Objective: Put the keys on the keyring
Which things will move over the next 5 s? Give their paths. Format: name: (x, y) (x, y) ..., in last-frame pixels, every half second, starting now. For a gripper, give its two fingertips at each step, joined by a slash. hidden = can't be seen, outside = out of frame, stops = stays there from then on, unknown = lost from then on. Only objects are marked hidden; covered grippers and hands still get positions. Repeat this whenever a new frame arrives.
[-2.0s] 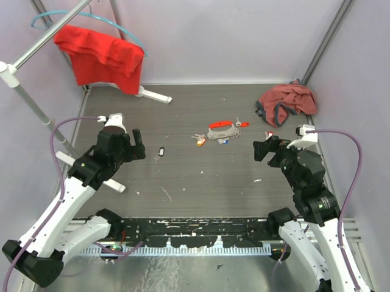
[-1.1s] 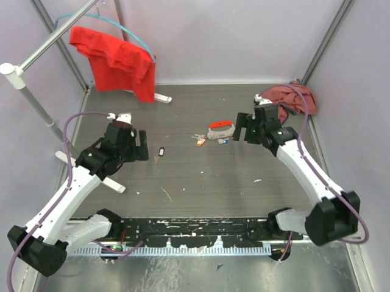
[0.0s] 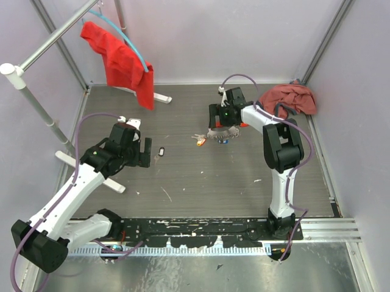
red-handled metal keyring with tagged keys: (222, 131) (224, 136) (227, 142) (226, 145) (225, 146) (225, 146) (225, 145) (224, 145) (224, 145) (221, 147) (206, 151)
robot's right gripper: (210, 128)/(226, 126) (211, 129)/(227, 128) (213, 141)/(230, 141) (208, 139)/(224, 136) (207, 142)/(217, 139) (208, 141)/(215, 139) (209, 141)/(213, 140) (210, 141)/(210, 140) (210, 139)/(210, 139) (210, 141)/(210, 141) (207, 141)/(207, 141)

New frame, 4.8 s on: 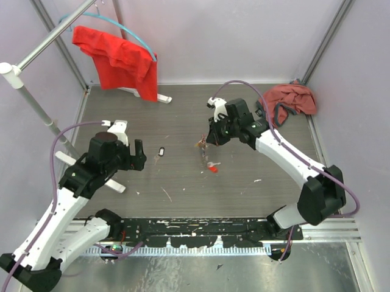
red-handled metal keyring with tagged keys: (206, 152) (206, 150) (205, 151) (205, 152) (207, 153) (206, 157) (207, 160) (208, 164) (211, 166) (212, 168) (211, 170)
robot's left gripper: (124, 154)/(145, 157) (144, 147)/(161, 152) (173, 146)/(179, 153) (186, 155)/(191, 163) (193, 153)/(200, 164) (197, 156)/(201, 163) (198, 156)/(201, 164) (192, 145)/(197, 156) (203, 153)/(205, 163) (207, 154)/(208, 163) (209, 155)/(210, 162)
robot's right gripper: (207, 141)/(207, 141) (208, 140)/(208, 140) (210, 145)/(210, 145) (209, 139)/(209, 139) (211, 136)/(211, 136) (211, 139)/(211, 139) (212, 140)/(212, 140) (213, 144)/(213, 144) (215, 154)/(215, 154) stops

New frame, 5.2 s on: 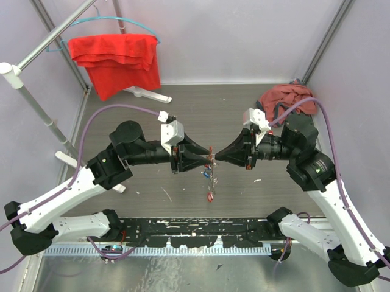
red-handled metal keyring with tagged keys: (210, 172) (211, 172) (210, 171) (208, 172) (206, 174) (208, 174) (209, 173) (209, 172) (212, 168) (224, 153) (222, 170)
robot's left gripper: (210, 154)/(211, 161) (211, 154)/(212, 159) (212, 157)/(212, 157) (208, 157)/(208, 157) (208, 161)/(208, 161) (209, 161)/(209, 161) (209, 160)/(209, 160) (210, 159)/(210, 159) (203, 144)/(207, 153) (183, 135)/(195, 149) (186, 143)/(194, 152)
robot's right gripper: (215, 156)/(215, 156) (215, 156)/(215, 156) (215, 157)/(215, 156) (219, 168)/(220, 155) (217, 172)/(216, 159) (216, 171)/(215, 162) (214, 169)/(213, 164) (213, 169)/(213, 169) (215, 157)/(215, 157) (222, 144)/(222, 144) (222, 158)/(222, 158)

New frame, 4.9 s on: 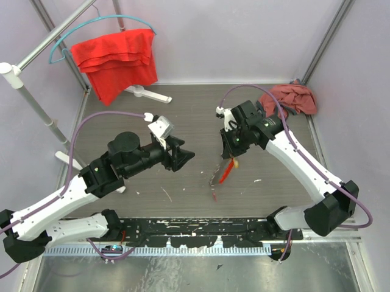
red-handled metal keyring with tagged keys: (223, 171) (214, 162) (208, 153) (208, 156) (207, 159) (207, 162) (208, 165) (206, 170) (205, 170) (208, 173) (210, 176)
robot's left gripper: (185, 143)/(195, 153) (192, 157)/(195, 161) (200, 162)/(202, 167) (208, 159)/(210, 164) (208, 152)/(212, 161) (206, 148)/(212, 158) (205, 148)/(210, 158) (206, 151)/(210, 160) (207, 150)/(211, 163) (210, 153)/(214, 166) (211, 161)/(212, 169)
robot's right gripper: (224, 158)/(224, 158) (216, 151)/(216, 151) (214, 142)/(214, 142) (213, 144)/(213, 144) (212, 147)/(212, 147) (212, 149)/(212, 149) (212, 153)/(212, 153) (211, 157)/(211, 157) (211, 159)/(211, 159) (212, 161)/(212, 161) (213, 164)/(213, 164)

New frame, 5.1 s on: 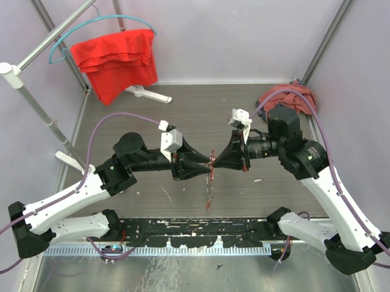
red-handled metal keyring with tagged keys: (210, 176) (209, 171) (213, 162) (211, 176) (204, 157) (204, 157) (205, 151) (205, 154) (205, 160) (205, 161) (205, 163)
robot's left gripper: (211, 162)/(211, 170) (200, 153)/(202, 162) (191, 154)/(194, 160) (185, 157)/(187, 160) (191, 163)/(192, 165) (195, 163)/(197, 167) (199, 160)/(201, 166) (204, 152)/(208, 163) (204, 149)/(208, 161) stops
robot's right gripper: (213, 163)/(213, 163) (213, 160)/(213, 160) (222, 141)/(222, 141) (212, 160)/(212, 160) (208, 147)/(208, 147) (209, 144)/(209, 144) (209, 140)/(209, 140) (209, 142)/(209, 142) (209, 145)/(209, 145) (210, 148)/(210, 148) (210, 151)/(210, 151)

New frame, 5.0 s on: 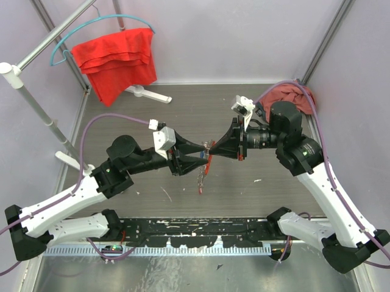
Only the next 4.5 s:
red-handled metal keyring with tagged keys: (205, 164) (205, 167) (204, 169) (203, 168) (204, 162) (208, 158) (208, 155) (210, 155) (212, 159) (213, 161)
robot's left gripper: (206, 149)/(209, 160) (207, 152)/(209, 160) (208, 156)/(208, 156) (207, 157)/(207, 157) (206, 152)/(206, 152) (208, 149)/(208, 149) (209, 147)/(209, 147) (213, 147)/(213, 147) (214, 154)/(214, 154) (214, 156)/(214, 156)
robot's right gripper: (210, 151)/(210, 151) (209, 153)/(209, 153) (209, 155)/(209, 155) (213, 154)/(214, 147) (226, 152)/(229, 142) (220, 149)/(222, 138) (217, 150)/(218, 141) (217, 147)/(218, 140) (223, 155)/(224, 149) (222, 157)/(223, 150)

